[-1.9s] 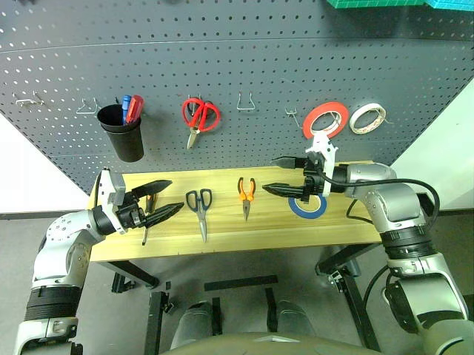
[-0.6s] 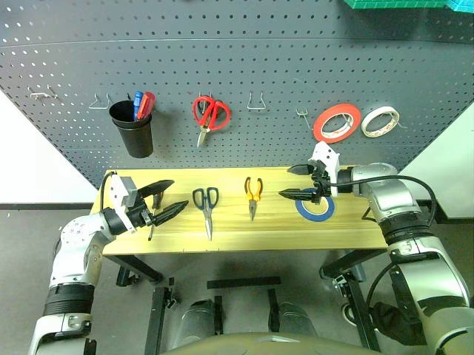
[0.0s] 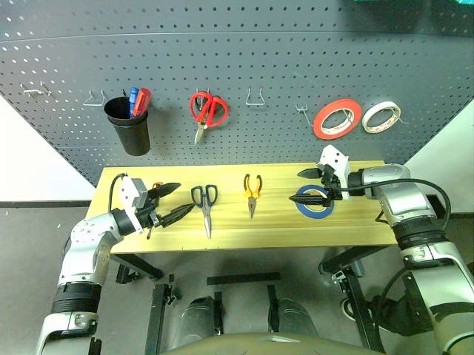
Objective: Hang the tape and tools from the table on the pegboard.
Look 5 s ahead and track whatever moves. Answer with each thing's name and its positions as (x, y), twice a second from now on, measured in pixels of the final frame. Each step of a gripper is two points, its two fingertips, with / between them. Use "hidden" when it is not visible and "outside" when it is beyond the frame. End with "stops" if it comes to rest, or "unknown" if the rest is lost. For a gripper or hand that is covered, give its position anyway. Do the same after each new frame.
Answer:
blue tape roll: (314, 202) (318, 189) (321, 181) (323, 173) (322, 170) (316, 176) (311, 153) (308, 123) (290, 109) (284, 107) (281, 107)
orange-handled pliers: (253, 194) (255, 180) (255, 174) (255, 166) (253, 164) (253, 164) (249, 171) (243, 181) (238, 185) stops
blue-handled scissors: (206, 206) (204, 192) (204, 187) (202, 180) (199, 178) (199, 179) (197, 187) (194, 197) (190, 202) stops
orange and black screwdriver: (154, 207) (150, 192) (146, 187) (141, 179) (138, 177) (138, 178) (137, 188) (137, 199) (134, 206) stops
left gripper: (181, 184)/(195, 204) (188, 180)/(203, 201) (194, 171)/(210, 192) (201, 175)/(217, 196) (207, 174)/(221, 195) (204, 166)/(219, 189) (200, 149)/(214, 174) (196, 131)/(209, 157) (193, 117)/(207, 143) (190, 120)/(205, 146) (187, 133)/(203, 158)
right gripper: (297, 175)/(289, 197) (307, 170)/(297, 194) (311, 171)/(301, 194) (319, 168)/(308, 191) (316, 171)/(310, 190) (313, 182)/(309, 194) (308, 163)/(302, 174) (302, 136)/(294, 147) (281, 123)/(273, 132) (278, 115)/(266, 131) (274, 129)/(259, 148)

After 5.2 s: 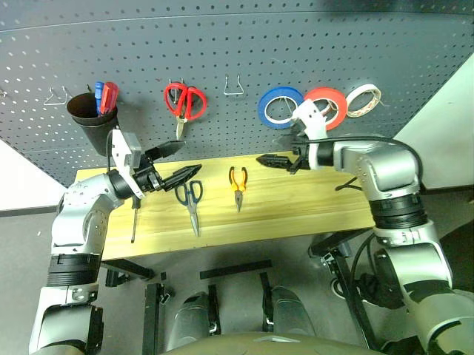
blue tape roll: (281, 107) (289, 98) (302, 74) (309, 65) (311, 68) (317, 77) hidden (292, 106) stops
orange-handled pliers: (238, 187) (241, 181) (244, 167) (245, 161) (247, 153) (252, 139) (252, 72) (246, 43) (246, 43) (245, 53) (247, 65)
blue-handled scissors: (191, 203) (193, 197) (192, 184) (193, 179) (195, 180) (200, 183) (201, 194) (196, 200) stops
orange and black screwdriver: (136, 208) (138, 202) (133, 188) (130, 182) (133, 183) (141, 185) (146, 195) (140, 202) stops
left gripper: (186, 142)/(202, 165) (176, 161)/(192, 180) (175, 162)/(193, 180) (172, 168)/(191, 186) (168, 162)/(187, 181) (166, 147)/(186, 170) (159, 115)/(179, 142) (156, 106)/(178, 133) (157, 112)/(179, 138) (158, 124)/(179, 147) (165, 149)/(185, 167)
right gripper: (273, 141)/(256, 159) (261, 160)/(241, 170) (256, 156)/(237, 166) (249, 157)/(235, 163) (249, 153)/(241, 159) (254, 138)/(244, 149) (258, 78)/(244, 93) (251, 46)/(236, 54) (249, 48)/(234, 53) (248, 62)/(234, 69) (256, 96)/(244, 113)

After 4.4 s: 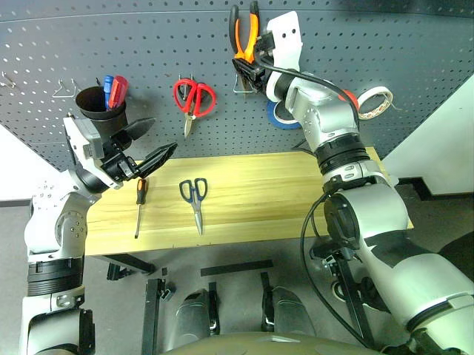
blue tape roll: (289, 108) (290, 108) (290, 107) (295, 108) (297, 104) (300, 97) (301, 95) (300, 94) (298, 95) (295, 100) (292, 105)
orange-handled pliers: (244, 50) (246, 63) (248, 75) (253, 78) (253, 72) (255, 63) (255, 60) (254, 60) (253, 60) (251, 67) (249, 73)
blue-handled scissors: (196, 201) (196, 202) (196, 202) (199, 201) (199, 198) (199, 195) (199, 190) (199, 181) (207, 169) (202, 152) (198, 135)
orange and black screwdriver: (140, 203) (141, 204) (141, 204) (144, 202) (144, 200) (143, 195) (141, 193) (141, 194) (140, 195) (140, 199) (141, 202)
left gripper: (156, 119)/(178, 143) (164, 144)/(184, 163) (171, 169)/(191, 182) (178, 182)/(202, 186) (180, 195)/(208, 199) (185, 201)/(210, 203) (190, 200)/(208, 201) (192, 192)/(204, 195) (202, 182)/(207, 186) (197, 166)/(202, 170) (192, 149)/(197, 153)
right gripper: (247, 55)/(232, 61) (254, 89)/(242, 104) (262, 124)/(251, 148) (264, 149)/(256, 173) (270, 152)/(267, 179) (273, 153)/(272, 180) (274, 148)/(274, 176) (276, 136)/(275, 165) (279, 124)/(277, 154) (283, 111)/(278, 142) (286, 98)/(280, 130)

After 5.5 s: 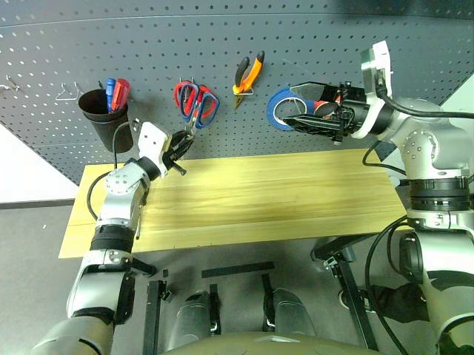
blue tape roll: (289, 109) (281, 108) (289, 109) (301, 106) (305, 90) (307, 85) (309, 86) (313, 94) (308, 104) (302, 110) (295, 109)
orange-handled pliers: (247, 78) (238, 79) (245, 80) (257, 75) (259, 55) (259, 47) (261, 48) (268, 57) (266, 72) (262, 78) (255, 78)
blue-handled scissors: (195, 117) (188, 113) (191, 114) (198, 109) (196, 93) (190, 88) (196, 88) (209, 94) (210, 105) (208, 109) (200, 110)
orange and black screwdriver: (141, 205) hidden (141, 205) (146, 199) (142, 191) (139, 188) (139, 175) (139, 143) (113, 71) (95, 33) (112, 58)
left gripper: (189, 132)/(194, 137) (176, 115)/(202, 129) (143, 150)/(175, 159) (113, 188)/(146, 191) (120, 183)/(148, 185) (128, 180)/(146, 181) (135, 167)/(144, 169) (139, 139)/(146, 143) (113, 62)/(121, 65) (81, 2)/(99, 5) (79, 8)/(114, 18)
right gripper: (289, 88)/(281, 119) (290, 89)/(281, 121) (267, 120)/(264, 147) (241, 144)/(236, 169) (234, 154)/(231, 181) (240, 155)/(235, 181) (248, 143)/(243, 167) (261, 113)/(259, 139) (266, 85)/(265, 114) (269, 79)/(267, 109) (276, 81)/(271, 111)

